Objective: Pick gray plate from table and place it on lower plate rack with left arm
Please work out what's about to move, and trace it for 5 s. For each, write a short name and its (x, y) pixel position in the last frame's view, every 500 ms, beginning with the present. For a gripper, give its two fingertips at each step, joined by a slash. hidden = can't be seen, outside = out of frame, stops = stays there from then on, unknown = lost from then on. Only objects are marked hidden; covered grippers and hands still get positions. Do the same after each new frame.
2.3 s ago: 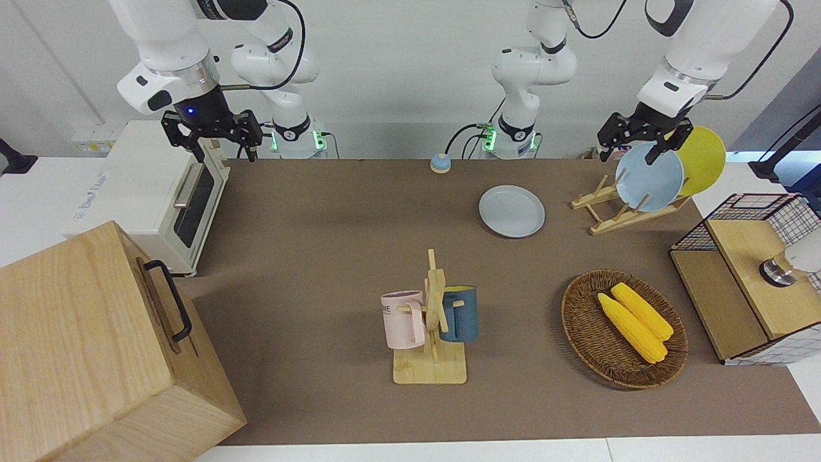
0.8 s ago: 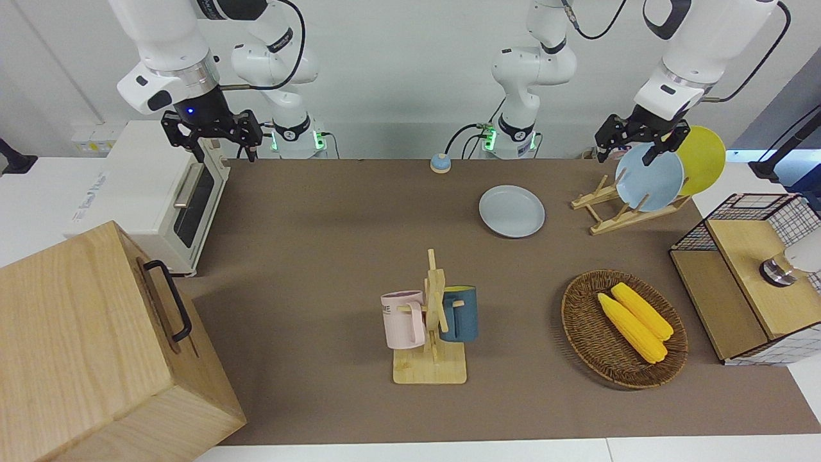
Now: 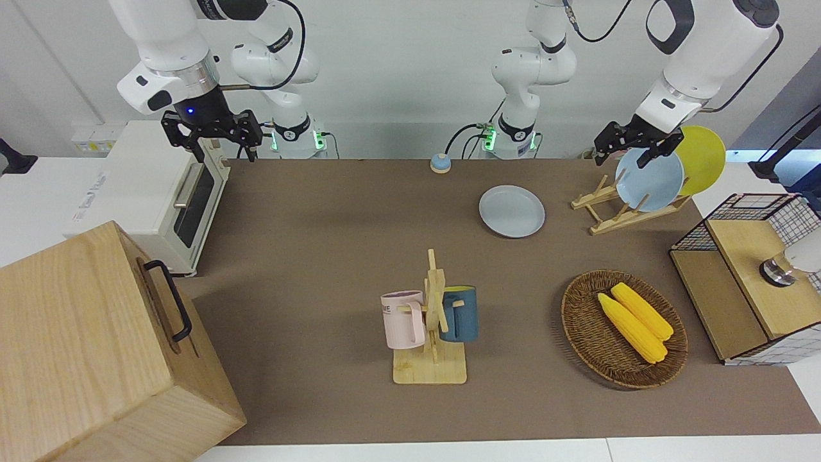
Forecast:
robot's left gripper: (600, 162)/(639, 164) (579, 176)/(614, 178) (547, 188)/(580, 190) (520, 201)/(552, 202) (517, 204)/(548, 205) (519, 215)/(549, 215) (517, 219)/(547, 220) (527, 222)/(537, 222) (531, 221)/(534, 221) (538, 221)/(539, 221) (553, 207)/(553, 207)

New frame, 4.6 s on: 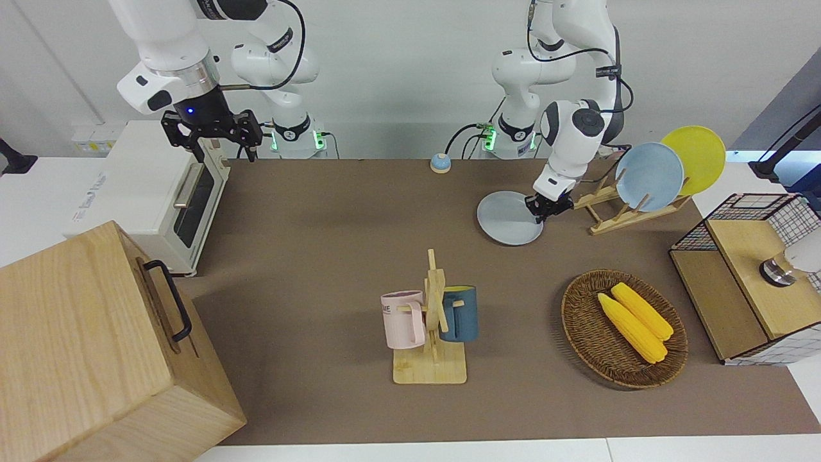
gray plate: (511, 218) (525, 205) (545, 179) (568, 156) (606, 144) (632, 139) (632, 150) (628, 163) (623, 175) (620, 181) (617, 187)
robot's left gripper: (540, 221)/(541, 221) (557, 200)/(557, 200) (587, 159)/(588, 159) (607, 144)/(607, 144) (655, 121)/(655, 120) (675, 111)/(676, 111) (666, 123)/(667, 123) (656, 138)/(656, 138) (652, 147)/(652, 147) (649, 152)/(649, 152) (644, 160)/(644, 160)

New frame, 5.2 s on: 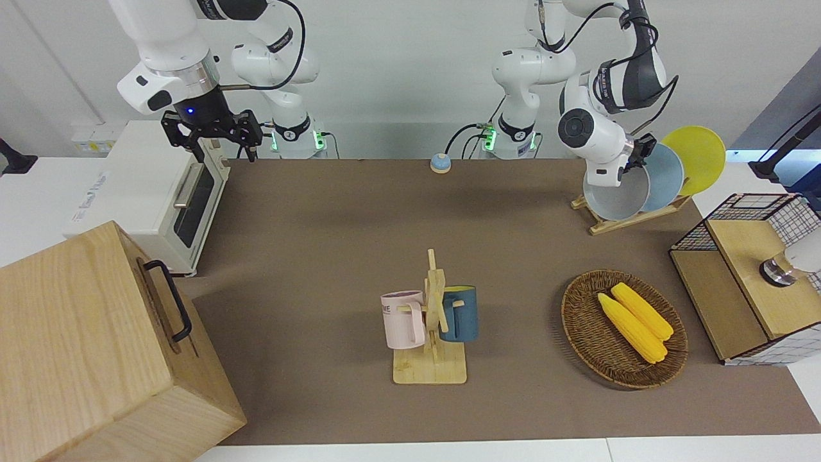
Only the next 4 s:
robot's left gripper: (643, 163)/(643, 162) (638, 168)/(638, 168) (634, 172)/(639, 168) (620, 181)/(648, 159) (619, 184)/(649, 160) (607, 183)/(644, 162) (585, 174)/(626, 163) (584, 162)/(625, 162) (583, 162)/(625, 163)

